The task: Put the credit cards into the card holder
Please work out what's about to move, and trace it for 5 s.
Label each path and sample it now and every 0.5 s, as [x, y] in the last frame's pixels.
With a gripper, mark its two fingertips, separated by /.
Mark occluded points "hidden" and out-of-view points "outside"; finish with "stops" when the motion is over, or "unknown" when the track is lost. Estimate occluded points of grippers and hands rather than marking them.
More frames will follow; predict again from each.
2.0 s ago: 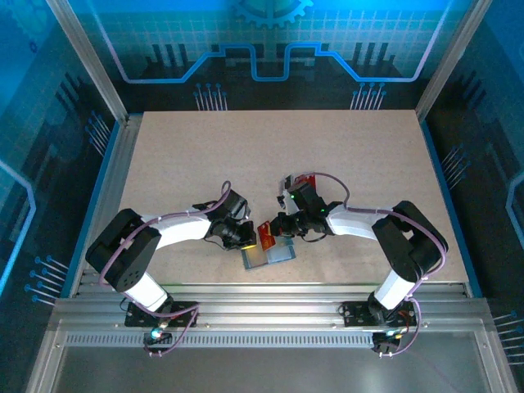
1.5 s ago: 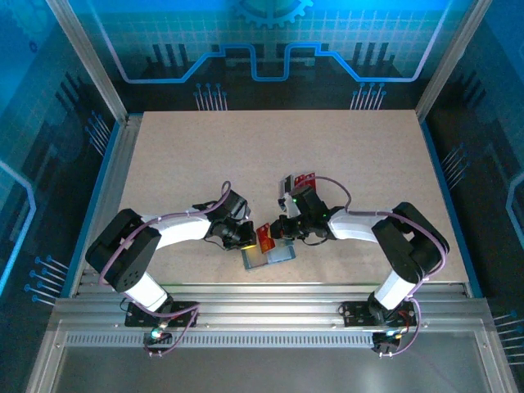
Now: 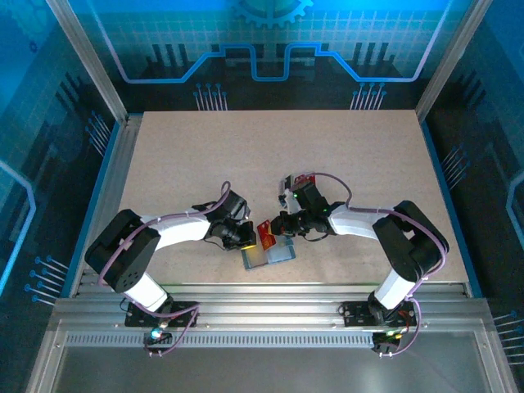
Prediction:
robot's left gripper: [253, 245]/[254, 245] [253, 245]/[254, 245] [253, 245]/[254, 245] [253, 245]/[254, 245] [253, 245]/[254, 245] [253, 246]/[254, 245] [243, 248]/[245, 248] [234, 256]/[238, 255] stops

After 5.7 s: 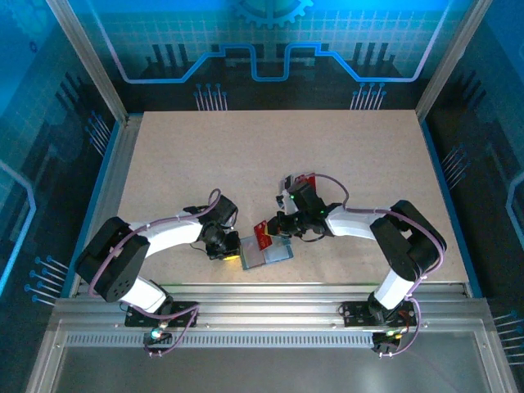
red credit card: [263, 235] [264, 242] [261, 247] [255, 252] stops
robot's left gripper: [235, 257]/[237, 256] [235, 257]/[237, 256] [235, 257]/[238, 256] [236, 257]/[238, 257] [236, 258]/[238, 257] [236, 258]/[238, 257] [236, 258]/[238, 257] [236, 258]/[239, 257] [236, 258]/[239, 257] [237, 257]/[238, 257] [251, 247]/[253, 247]
robot's right gripper: [266, 232]/[267, 232] [268, 238]/[268, 238] [266, 244]/[266, 244] [259, 248]/[259, 248] [256, 250]/[260, 250] [258, 248]/[268, 248] [252, 254]/[260, 254] [274, 245]/[286, 243] [296, 252]/[311, 248] [285, 251]/[301, 245] [280, 249]/[295, 243]

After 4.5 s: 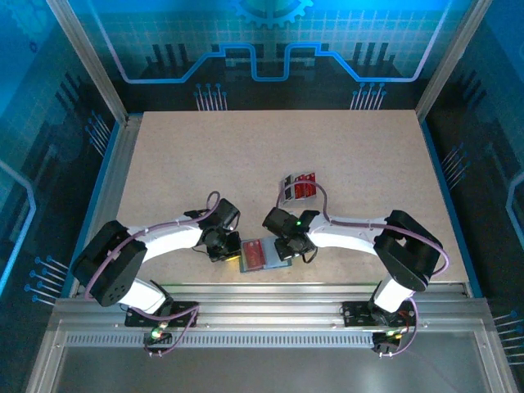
robot's left gripper: [237, 257]/[238, 257] [251, 248]/[253, 247] [257, 252]/[259, 252] [260, 252]/[261, 252] [260, 252]/[261, 252] [260, 252]/[261, 252] [260, 252]/[261, 252] [259, 252]/[261, 252] [259, 253]/[260, 252] [241, 250]/[244, 249] [244, 263]/[245, 263]
robot's right gripper: [285, 251]/[301, 245] [280, 249]/[295, 243] [281, 246]/[295, 241] [283, 245]/[297, 241] [283, 247]/[297, 243] [297, 242]/[311, 239] [309, 247]/[324, 246] [280, 241]/[298, 238] [289, 242]/[296, 241] [300, 237]/[300, 237] [282, 238]/[283, 238]

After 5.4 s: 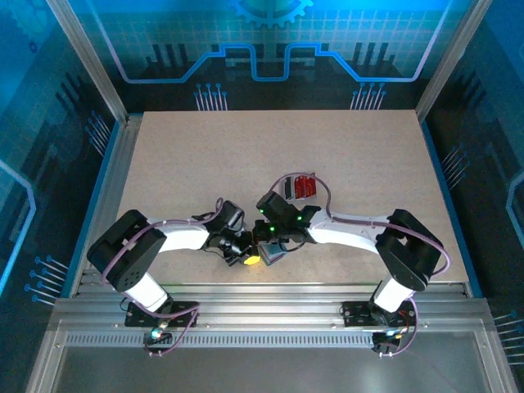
teal card holder: [270, 247] [271, 246] [271, 246] [271, 246] [269, 246] [271, 247] [275, 247] [290, 248] [297, 248] [287, 248] [287, 250]
robot's left gripper: [259, 261]/[259, 261] [243, 263]/[246, 261] [225, 247]/[229, 245] [269, 235]/[272, 235] [261, 247]/[264, 246] [264, 248]/[266, 247] [266, 248]/[267, 248] [245, 251]/[254, 247] [221, 249]/[232, 244] [246, 238]/[260, 235] [262, 248]/[277, 248]
robot's right gripper: [255, 237]/[256, 237] [245, 241]/[254, 242] [245, 221]/[257, 221] [291, 234]/[305, 235] [278, 239]/[292, 239] [272, 240]/[279, 240] [270, 240]/[279, 240] [298, 224]/[298, 224] [280, 246]/[291, 239] [298, 228]/[311, 225] [306, 239]/[313, 239]

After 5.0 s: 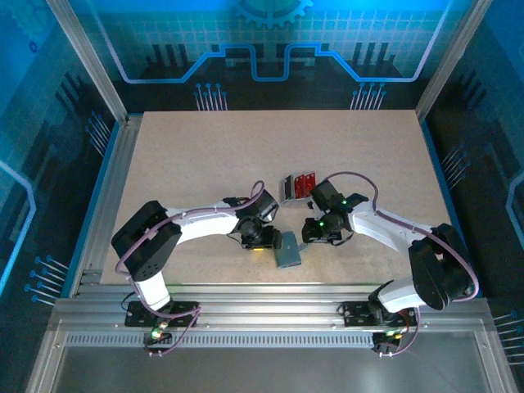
teal card holder: [287, 250] [287, 250] [287, 250] [287, 250] [287, 250] [287, 250] [287, 250] [288, 249] [295, 247] [301, 246] [301, 246]
robot's left gripper: [262, 248]/[277, 248] [262, 249]/[276, 249] [262, 249]/[276, 249] [262, 249]/[275, 249] [262, 249]/[275, 249] [262, 250]/[275, 249] [262, 250]/[275, 249] [262, 250]/[275, 249] [262, 250]/[275, 249] [219, 214]/[245, 206] [151, 205]/[180, 198]
robot's right gripper: [306, 239]/[313, 239] [304, 239]/[309, 239] [306, 240]/[308, 240] [293, 242]/[294, 242] [286, 243]/[287, 243] [286, 243]/[286, 243] [285, 245]/[286, 245] [285, 246]/[285, 246] [284, 247]/[285, 247] [279, 221]/[306, 219] [355, 191]/[385, 197]

